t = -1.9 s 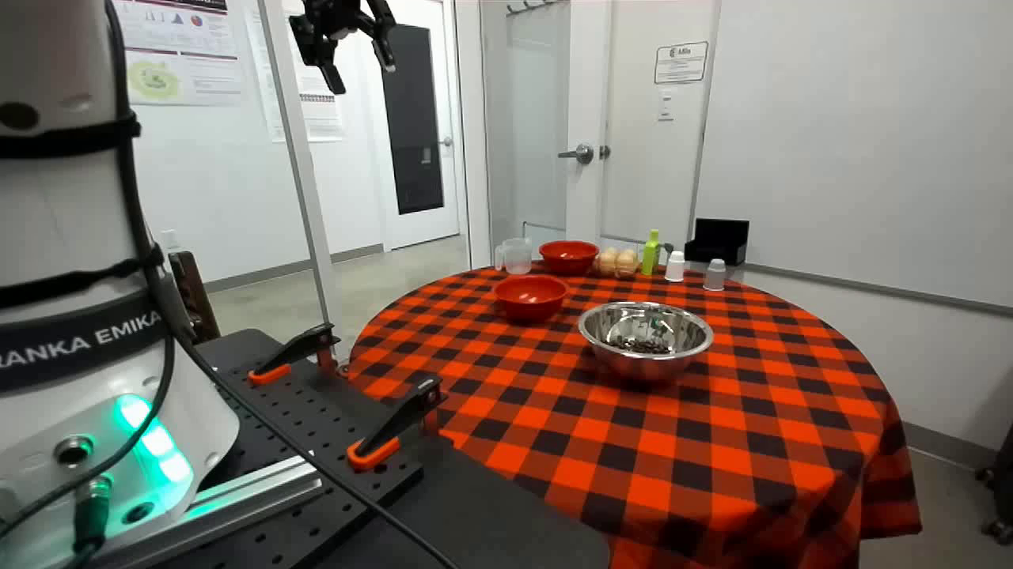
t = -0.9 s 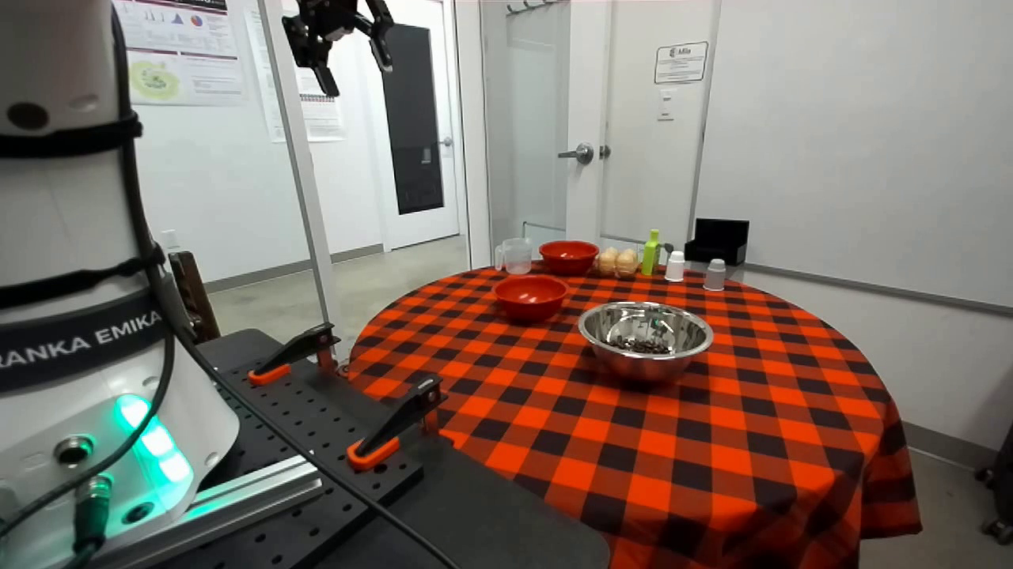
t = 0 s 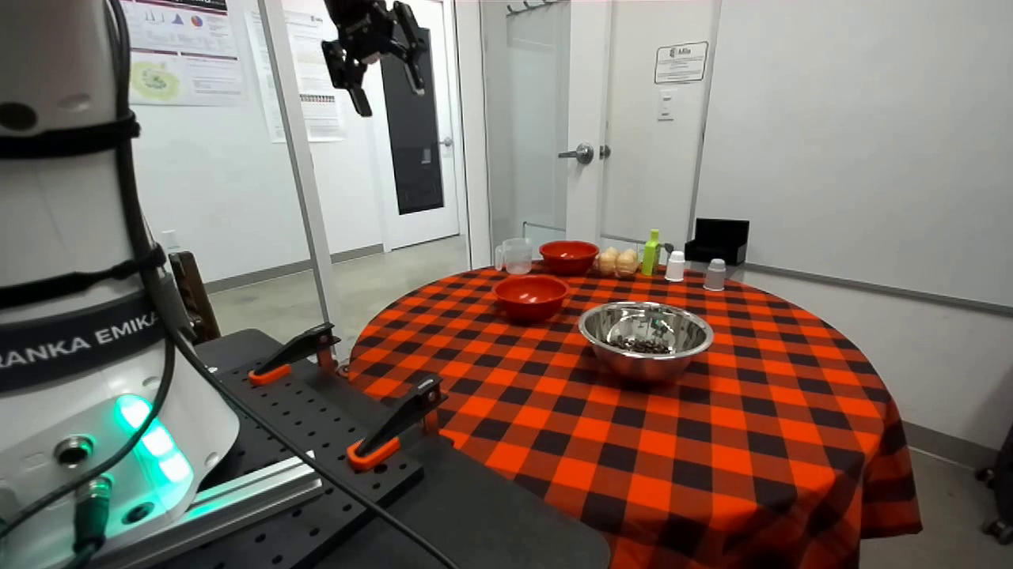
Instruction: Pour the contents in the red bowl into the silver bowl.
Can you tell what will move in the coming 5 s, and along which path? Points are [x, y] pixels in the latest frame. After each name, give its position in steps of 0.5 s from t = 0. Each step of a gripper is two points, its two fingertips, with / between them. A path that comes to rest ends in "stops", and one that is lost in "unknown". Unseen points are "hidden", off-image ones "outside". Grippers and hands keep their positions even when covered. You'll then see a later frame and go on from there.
gripper: [422, 95]/[374, 116] [430, 109]/[382, 128] [440, 128]/[393, 150] [465, 159]/[422, 177] [487, 193]/[447, 205] [493, 224]/[455, 234] [516, 249]/[480, 260] [518, 268]/[483, 274] [516, 283]/[482, 289] [508, 295]/[486, 298] [504, 296]/[501, 296]

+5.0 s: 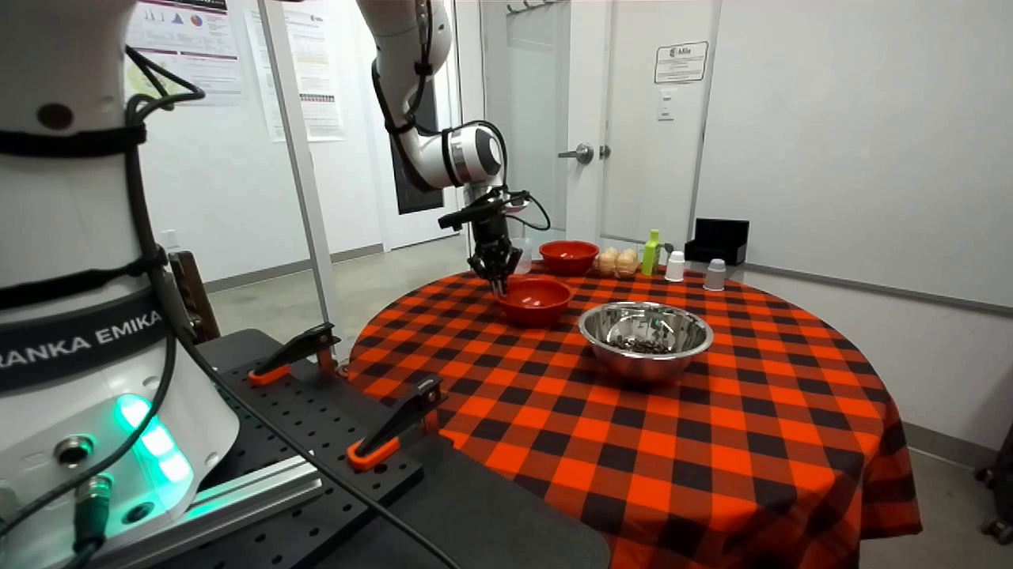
red bowl: [532, 300] [535, 277] [537, 253] [541, 231] [565, 236] [569, 246] [575, 250] [579, 250] [594, 249] [616, 248] [613, 249]
dark beans: hidden hidden hidden hidden hidden [565, 266] [571, 266] [576, 266] [590, 265] [613, 266] [610, 269]
gripper: [504, 296]/[501, 296] [524, 276]/[521, 277] [519, 253]/[516, 254] [504, 225]/[500, 226] [529, 227]/[525, 228] [528, 237]/[524, 237] [539, 239]/[535, 239] [543, 239]/[539, 239] [550, 238]/[546, 238] [580, 239]/[576, 239] [578, 231]/[575, 230]

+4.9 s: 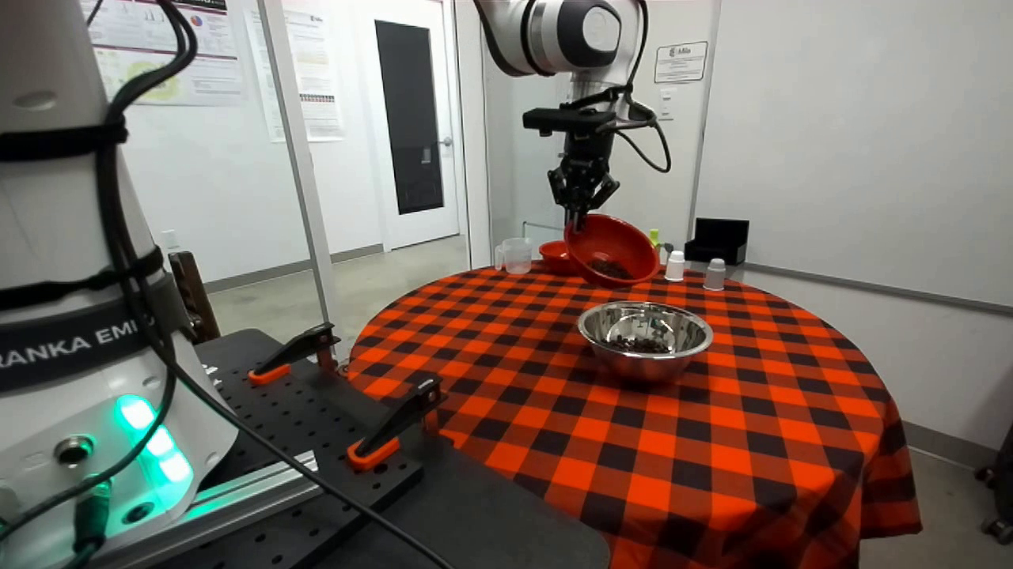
red bowl: [611, 250] [617, 245] [614, 244] [615, 240] [624, 230] [620, 224] [615, 218] [637, 201] [659, 188] [676, 185] [672, 187]
dark beans: [609, 269] [612, 269] [608, 269] [607, 266] [616, 260] [612, 256] [606, 253] [629, 238] [653, 226] [668, 223] [663, 225]
gripper: [577, 234]/[573, 233] [587, 225]/[583, 223] [585, 220]/[583, 218] [594, 212]/[591, 209] [604, 196]/[602, 193] [610, 191]/[608, 187] [597, 181]/[596, 177] [599, 170]/[598, 166] [650, 147]/[649, 142] [663, 148]/[662, 144] [658, 151]/[657, 146]

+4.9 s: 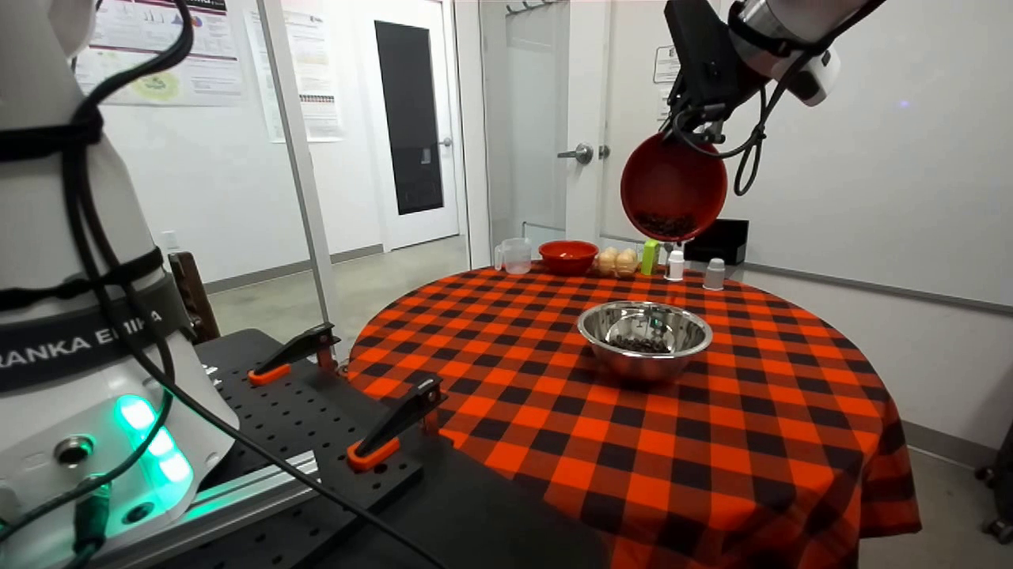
red bowl: [674, 187] [666, 187] [658, 188] [650, 184] [643, 181] [640, 183] [643, 194] [640, 206] [609, 216] [587, 226] [583, 238]
dark beans: [665, 224] [657, 226] [649, 228] [644, 241] [642, 305] [639, 345] stops
gripper: [660, 150]/[659, 145] [652, 151]/[651, 146] [649, 149]/[648, 145] [641, 146]/[641, 142] [634, 143]/[633, 138] [631, 142]/[630, 137] [632, 146]/[631, 141] [633, 169]/[631, 164] [614, 182]/[612, 178] [546, 195]/[543, 192] [554, 217]/[551, 215]

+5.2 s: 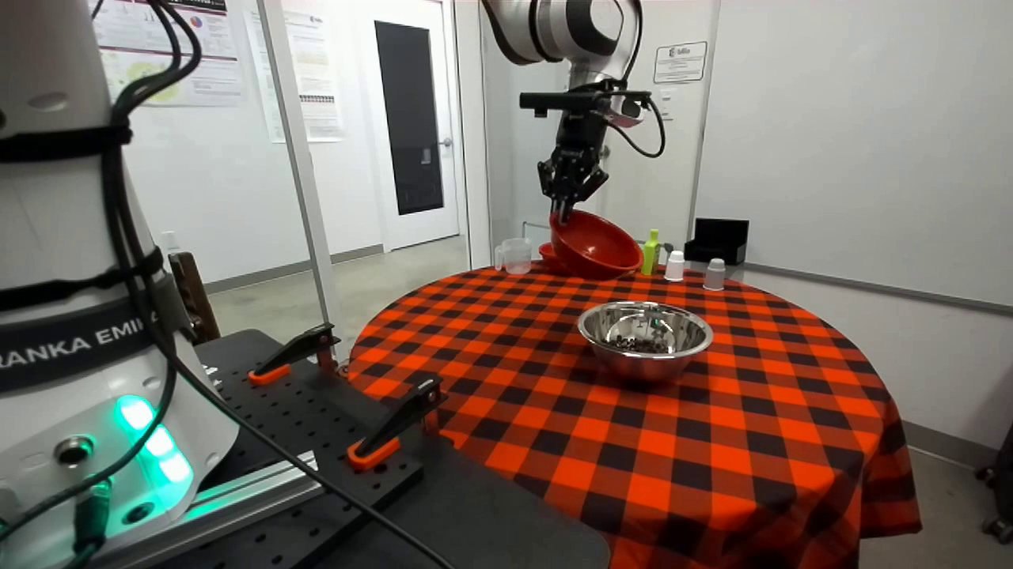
red bowl: [595, 245] [610, 250] [594, 250] [567, 256] [562, 260] [565, 268] [567, 278] [562, 291] [557, 303] stops
gripper: [563, 226]/[559, 225] [573, 235]/[569, 236] [558, 239]/[554, 241] [531, 250]/[527, 252] [525, 256]/[522, 258] [535, 273]/[532, 274] [531, 276]/[527, 277] [520, 287]/[517, 289] [522, 290]/[513, 295] [533, 277]/[503, 294] [537, 267]/[499, 288]

